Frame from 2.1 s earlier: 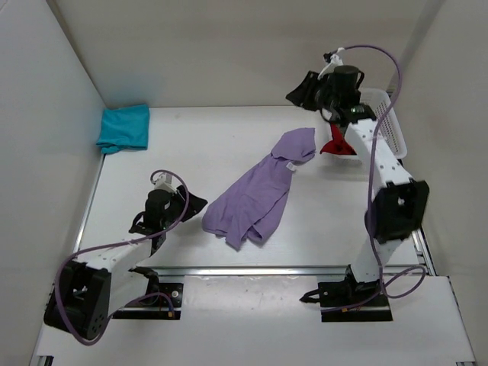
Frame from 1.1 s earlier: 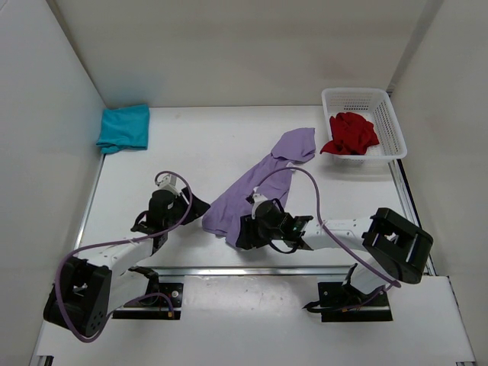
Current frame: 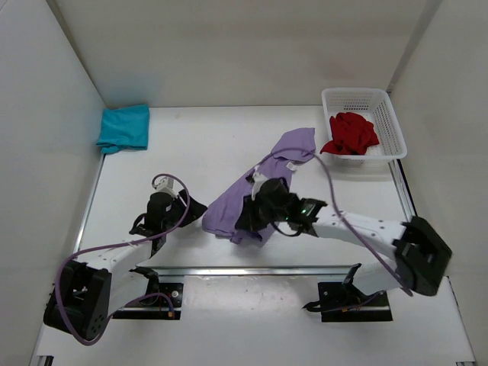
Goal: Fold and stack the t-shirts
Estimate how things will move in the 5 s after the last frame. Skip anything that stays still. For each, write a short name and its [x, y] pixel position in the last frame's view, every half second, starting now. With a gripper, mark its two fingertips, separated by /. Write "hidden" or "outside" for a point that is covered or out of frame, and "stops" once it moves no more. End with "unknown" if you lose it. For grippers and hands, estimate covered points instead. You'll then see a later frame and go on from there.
purple t-shirt: [258, 192] [270, 194] [283, 195] [284, 195] [281, 194] [249, 169] [218, 166] [211, 184] [227, 177] [223, 178] [223, 178]
robot's left gripper: [196, 212]/[207, 207] [204, 212]/[217, 207] [215, 227]/[228, 229] [230, 233]/[245, 240] [230, 216]/[230, 216] [189, 102]/[189, 102] [148, 62]/[148, 62] [185, 90]/[186, 90] [170, 130]/[190, 119] [176, 214]/[182, 209] [165, 216]/[172, 206]
robot's right gripper: [237, 225]/[237, 225] [339, 148]/[339, 148] [322, 183]/[322, 183] [318, 183]/[318, 183] [316, 183]/[316, 183] [314, 178]/[314, 178] [322, 164]/[322, 164] [316, 166]/[316, 166] [313, 157]/[313, 157] [295, 186]/[295, 186] [293, 192]/[293, 192]

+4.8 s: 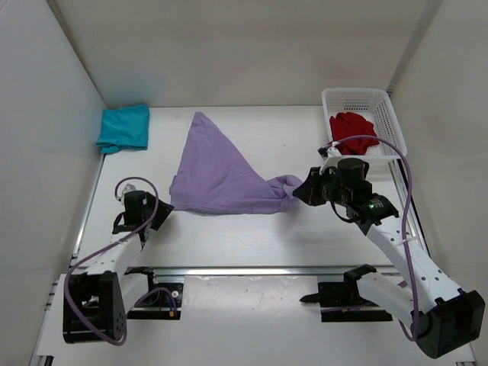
purple t-shirt: [223, 178] [223, 178] [225, 177] [239, 161] [246, 163] [251, 131] [250, 107] [233, 159] [230, 177] [228, 170] [229, 164]
robot's left gripper: [165, 216]/[172, 206] [171, 208]/[175, 202] [171, 200]/[171, 200] [151, 110]/[151, 110] [127, 93]/[127, 93] [156, 91]/[156, 91] [120, 74]/[120, 74] [146, 198]/[146, 198] [149, 200]/[149, 200] [146, 191]/[146, 191] [143, 181]/[143, 181]
robot's right gripper: [294, 192]/[294, 192] [292, 193]/[292, 193] [292, 192]/[292, 192] [332, 135]/[332, 135] [330, 78]/[330, 78] [326, 62]/[326, 62] [343, 59]/[343, 59] [306, 217]/[306, 217] [301, 235]/[301, 235] [307, 184]/[307, 184] [302, 151]/[302, 151]

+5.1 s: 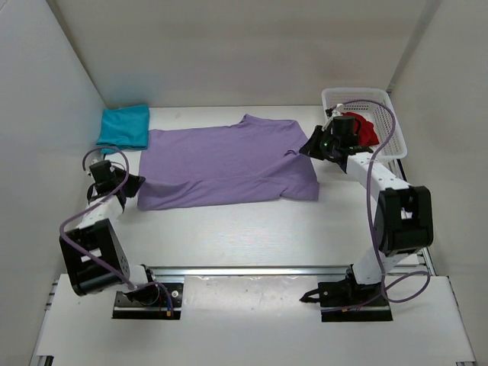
purple t-shirt: [230, 163] [229, 162] [229, 162] [229, 162] [229, 162] [232, 173] [233, 185] stops
robot's left gripper: [143, 179]/[143, 179] [140, 185]/[141, 184] [136, 186]/[141, 178] [143, 213]/[149, 202] [147, 205]/[147, 205] [143, 210]/[143, 210] [127, 226]/[140, 209] [183, 208]/[185, 207] [221, 203]/[223, 203] [225, 212]/[227, 211] [223, 211]/[226, 210]
robot's right gripper: [301, 150]/[301, 150] [296, 141]/[296, 141] [301, 152]/[301, 152] [312, 190]/[319, 194] [314, 189]/[314, 189] [325, 212]/[325, 212] [322, 215]/[330, 221] [297, 212]/[297, 212] [290, 133]/[294, 134] [273, 131]/[283, 130] [268, 141]/[272, 140]

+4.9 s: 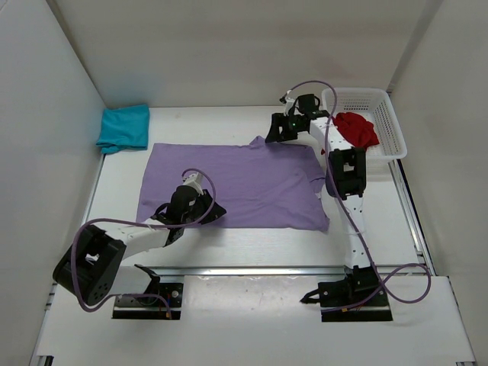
purple t-shirt: [233, 185] [233, 185] [222, 196] stops
robot's left gripper: [224, 211]/[226, 210] [220, 210]/[222, 209] [214, 206]/[216, 205] [207, 206]/[209, 205] [208, 208]/[210, 207] [209, 208]/[211, 207] [207, 208]/[209, 207] [203, 206]/[205, 205] stops
robot's right gripper: [266, 141]/[275, 140] [268, 139]/[268, 139] [252, 195]/[252, 194] [263, 170]/[264, 170] [244, 179]/[250, 176] [254, 177]/[258, 175] [272, 181]/[272, 181] [295, 217]/[299, 218] [290, 197]/[300, 199] [289, 218]/[292, 218] [301, 193]/[307, 195]

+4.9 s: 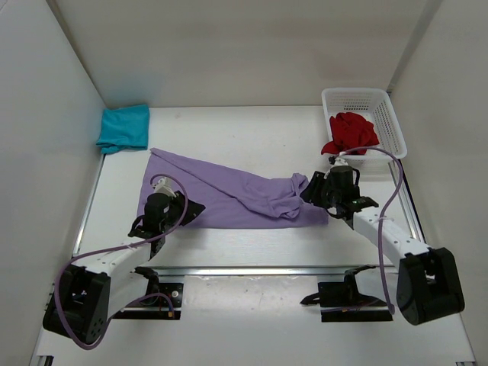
purple t-shirt: [222, 197] [222, 197] [222, 197] [224, 196] [225, 194] [224, 194] [224, 194] [224, 194] [231, 189] [238, 174] [235, 178]
robot's left gripper: [202, 207]/[204, 206] [201, 207]/[203, 206] [201, 207]/[203, 205] [165, 157]/[168, 154] [146, 163]/[150, 157] [150, 155]/[153, 148] [151, 149]/[154, 142] [153, 147]/[155, 142] [156, 140]/[156, 140] [154, 131]/[154, 131] [149, 141]/[149, 141]
robot's right gripper: [302, 194]/[308, 196] [297, 199]/[302, 200] [298, 200]/[298, 200] [291, 159]/[291, 159] [292, 149]/[292, 149] [290, 151]/[290, 151] [290, 152]/[290, 152] [292, 151]/[292, 151] [296, 136]/[296, 136] [299, 87]/[299, 87] [302, 129]/[302, 129]

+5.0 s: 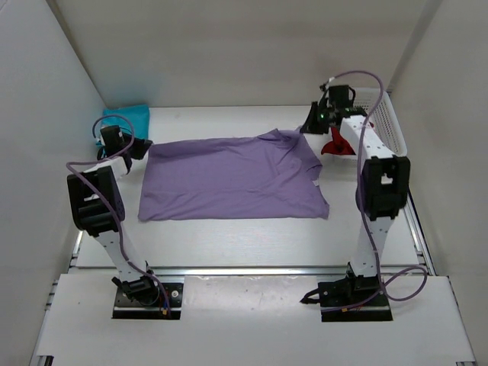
purple t-shirt: [235, 178] [236, 185] [235, 186] stops
robot's left gripper: [149, 141]/[149, 141] [143, 154]/[143, 154] [144, 146]/[144, 146] [143, 158]/[143, 158] [142, 176]/[144, 172] [146, 170]/[150, 162] [219, 184]/[225, 181] [208, 201]/[213, 198] stops
robot's right gripper: [302, 129]/[302, 129] [314, 154]/[314, 154] [317, 155]/[317, 155] [322, 162]/[322, 162] [319, 160]/[319, 160] [321, 194]/[323, 196] [281, 188]/[281, 188] [278, 191]/[280, 190] [279, 188]/[283, 188] [281, 190]/[281, 190] [267, 194]/[267, 194]

